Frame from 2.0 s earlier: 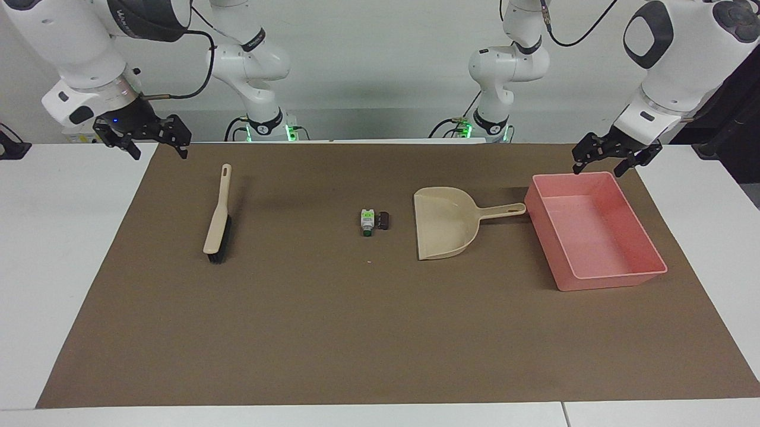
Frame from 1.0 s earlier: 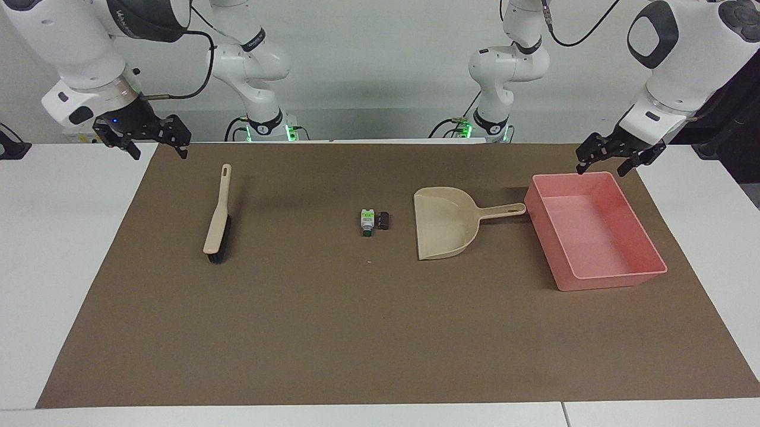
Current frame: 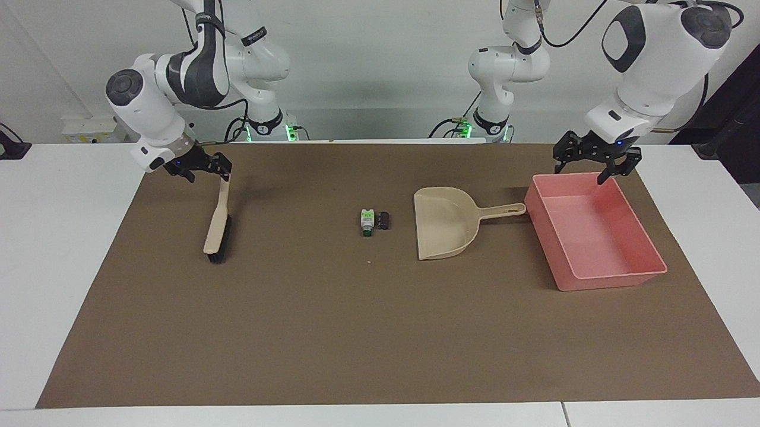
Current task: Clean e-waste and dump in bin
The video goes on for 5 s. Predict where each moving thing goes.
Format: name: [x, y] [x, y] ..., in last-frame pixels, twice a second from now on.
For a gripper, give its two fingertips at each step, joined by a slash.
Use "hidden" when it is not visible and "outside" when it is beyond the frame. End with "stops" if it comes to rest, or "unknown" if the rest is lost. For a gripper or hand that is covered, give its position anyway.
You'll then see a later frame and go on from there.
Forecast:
beige hand brush: [218, 217] [218, 217] [218, 217] [218, 217] [218, 217] [218, 217] [220, 217] [229, 214] [263, 208] [299, 203] [325, 203]
beige dustpan: [454, 221] [454, 221] [454, 221] [454, 221] [453, 221] [453, 222] [449, 220] [441, 217] stops
robot's left gripper: [560, 171]/[599, 180] [533, 177]/[560, 202] [497, 192]/[508, 219] [490, 201]/[498, 226] [488, 208]/[494, 224] [489, 212]/[492, 221] [490, 210]/[493, 219] [477, 208]/[479, 217] stops
robot's right gripper: [194, 180]/[226, 179] [204, 190]/[234, 189] [210, 190]/[236, 189] [214, 191]/[234, 189] [216, 191]/[232, 190] [217, 191]/[231, 190] [221, 191]/[229, 190] [223, 185]/[232, 184] [260, 172]/[269, 171] [295, 170]/[304, 169] [321, 174]/[329, 173]

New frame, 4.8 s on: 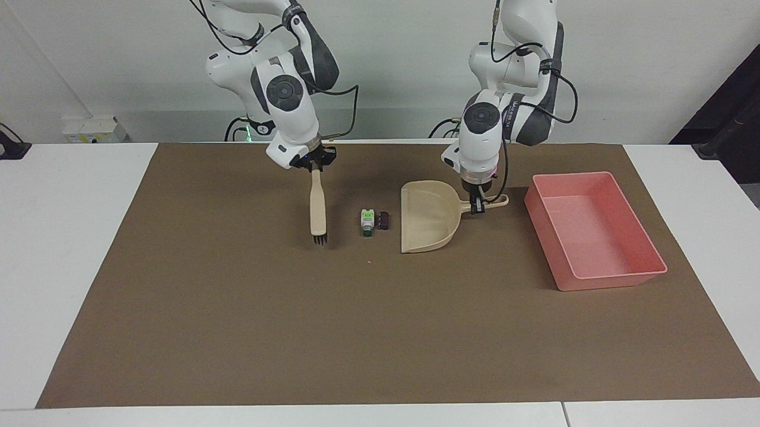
beige hand brush: [317, 202] [336, 204] [342, 202] [352, 202] [361, 202] [370, 202] [386, 202] [399, 203] [402, 202] [392, 199] [352, 199]
green and white push-button switch: [367, 222] [367, 222] [367, 222] [369, 222] [373, 222] [382, 222] [398, 223] [410, 223] [413, 223] stops
small black electronic component: [382, 221] [382, 221] [382, 221] [383, 221] [385, 221] [395, 221] [418, 221] [430, 221] [423, 221] [424, 220] [430, 220]
robot's right gripper: [312, 171]/[321, 170] [329, 175]/[337, 174] [335, 173]/[343, 172] [346, 176]/[354, 175] [356, 176]/[364, 176] [369, 176]/[377, 176] [386, 180]/[394, 180] [396, 179]/[403, 179] [403, 180]/[410, 180] [396, 175]/[404, 175] [353, 166]/[362, 166]

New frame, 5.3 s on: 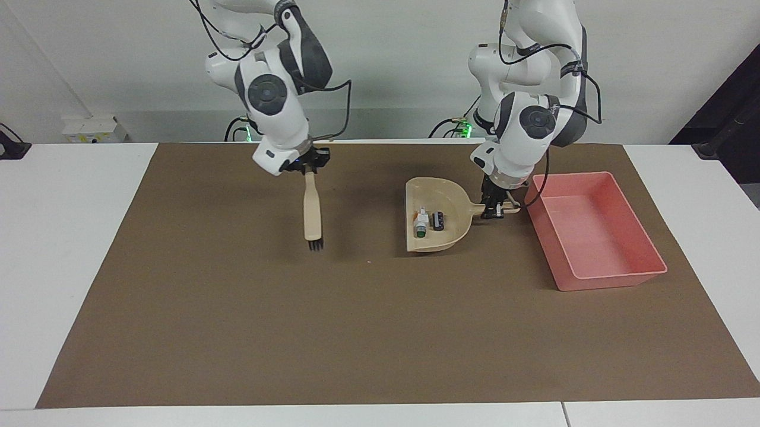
beige hand brush: [311, 205] [227, 205] [216, 208] [215, 213] stops
beige dustpan: [445, 212] [487, 211] [558, 203] [618, 195] [630, 203] [624, 215] [622, 216] [627, 213] [619, 201] [546, 207] [489, 218]
green and white push-button switch: [422, 223] [466, 222] [541, 212] [606, 206] [615, 214] [594, 233] [569, 253] stops
small black electronic component: [438, 221] [498, 222] [574, 212] [636, 201] [640, 208] [604, 224] [570, 232] [553, 221] hidden hidden hidden
robot's left gripper: [484, 208]/[486, 218] [528, 207]/[531, 217] [604, 195]/[610, 205] [669, 180]/[677, 189] [683, 184]/[690, 193] [672, 200]/[677, 210] [671, 200]/[675, 211] [679, 193]/[685, 204] [675, 178]/[682, 188] [601, 197]/[604, 207] [525, 208]/[527, 218]
robot's right gripper: [298, 174]/[307, 172] [218, 173]/[227, 172] [214, 177]/[223, 177] [215, 185]/[223, 185] [214, 187]/[222, 186] [213, 188]/[222, 188] [214, 189]/[223, 189] [203, 188]/[231, 187] [186, 186]/[220, 185] [163, 170]/[203, 168] [146, 143]/[189, 142]

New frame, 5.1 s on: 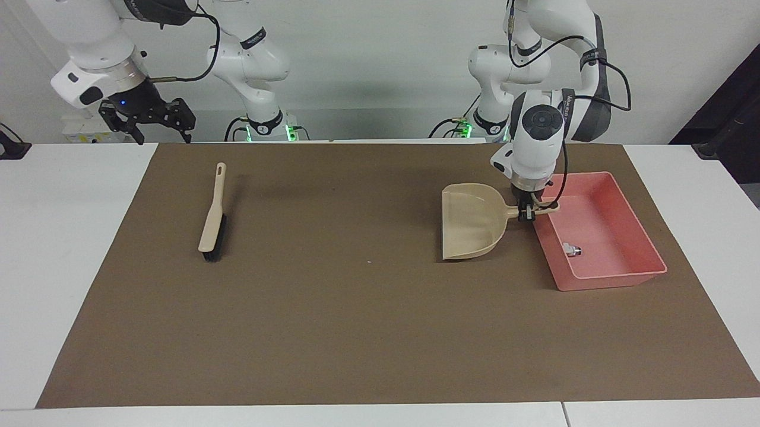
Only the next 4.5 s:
beige dustpan: [480, 219] [467, 223] [460, 223] stops
robot's left gripper: [522, 210]/[523, 219] [505, 212]/[507, 221] [496, 212]/[498, 223] [498, 199]/[508, 226] [526, 187]/[555, 205] [559, 180]/[597, 188] [581, 158]/[621, 162] stops
robot's right gripper: [143, 141]/[187, 140] [138, 158]/[182, 157] [147, 169]/[189, 169] [145, 169]/[188, 168] stops

